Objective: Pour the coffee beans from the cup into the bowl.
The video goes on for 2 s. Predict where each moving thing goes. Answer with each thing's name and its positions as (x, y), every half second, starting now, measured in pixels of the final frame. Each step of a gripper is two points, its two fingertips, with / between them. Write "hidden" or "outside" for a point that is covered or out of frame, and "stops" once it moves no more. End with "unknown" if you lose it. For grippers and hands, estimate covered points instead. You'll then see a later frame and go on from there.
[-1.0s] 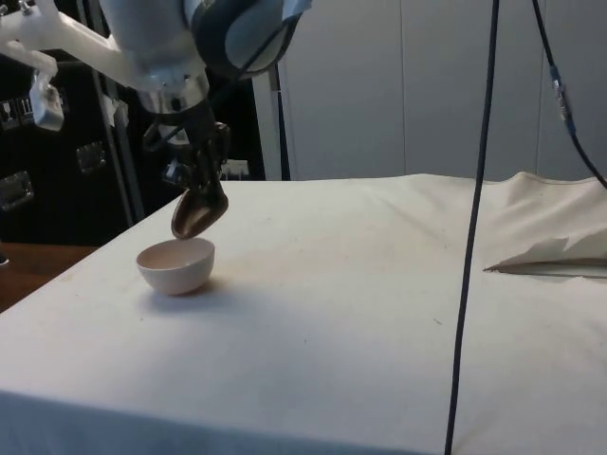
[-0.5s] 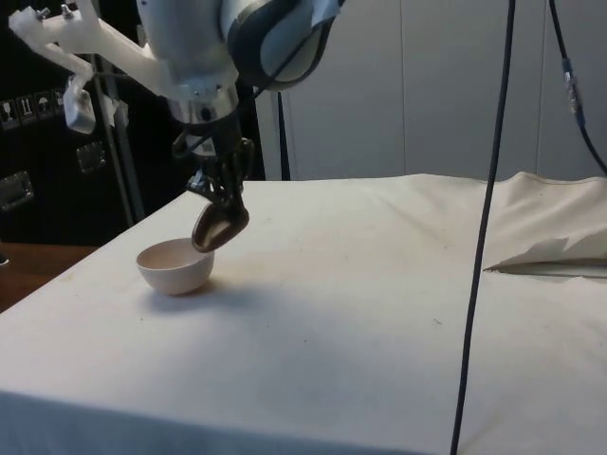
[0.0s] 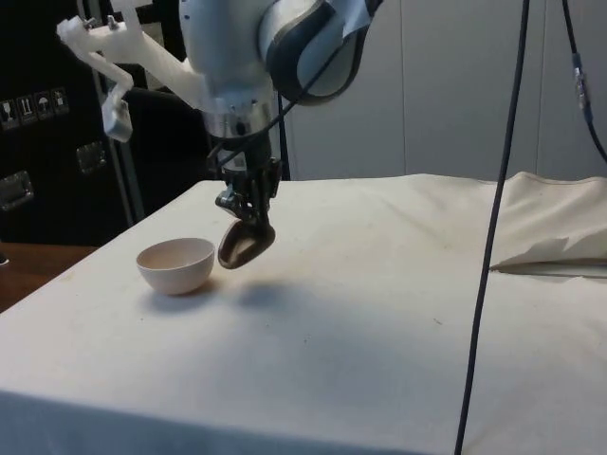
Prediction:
brown wooden cup: (247, 244) (268, 258) (285, 268) (293, 275) (295, 277)
robot gripper: (257, 234)/(263, 230) (279, 248)/(284, 245) (295, 260)/(300, 256) (293, 262)/(312, 253) (283, 253)/(316, 232)

